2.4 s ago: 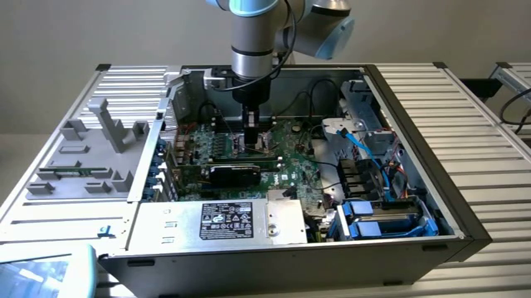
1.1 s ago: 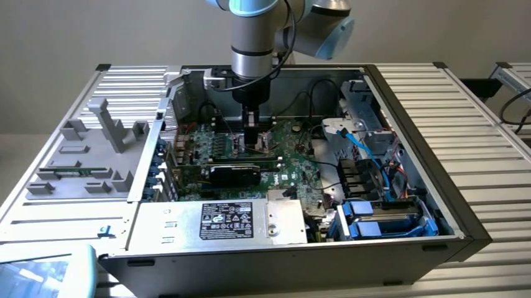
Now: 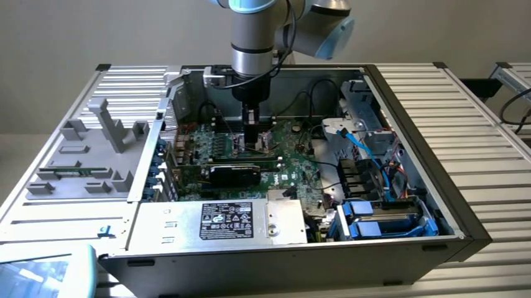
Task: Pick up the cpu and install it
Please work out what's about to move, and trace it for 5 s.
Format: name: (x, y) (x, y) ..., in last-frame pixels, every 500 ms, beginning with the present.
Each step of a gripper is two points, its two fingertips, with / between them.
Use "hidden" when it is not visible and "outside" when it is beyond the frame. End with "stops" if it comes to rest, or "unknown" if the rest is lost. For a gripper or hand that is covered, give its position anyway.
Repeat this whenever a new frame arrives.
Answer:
gripper: (249, 134)/(250, 149) (249, 131)/(250, 146) (250, 127)/(250, 142) (250, 123)/(251, 138) (250, 119)/(251, 134) (251, 118)/(252, 133) (251, 116)/(252, 132) (253, 113)/(254, 128) stops

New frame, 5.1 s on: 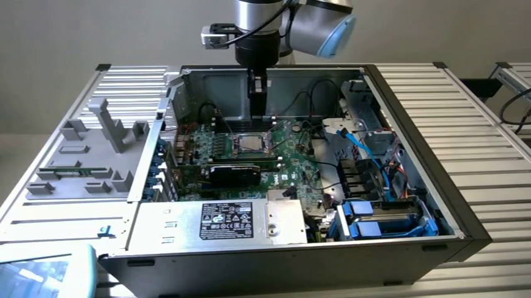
gripper: (255, 109)/(256, 125) (255, 109)/(256, 125) (255, 112)/(256, 124) (255, 115)/(256, 122) (259, 118)/(260, 119) (268, 118)/(269, 118) (279, 118)/(279, 118) (289, 117)/(290, 118) (297, 118)/(297, 118) (301, 120)/(301, 120) (301, 121)/(301, 122)

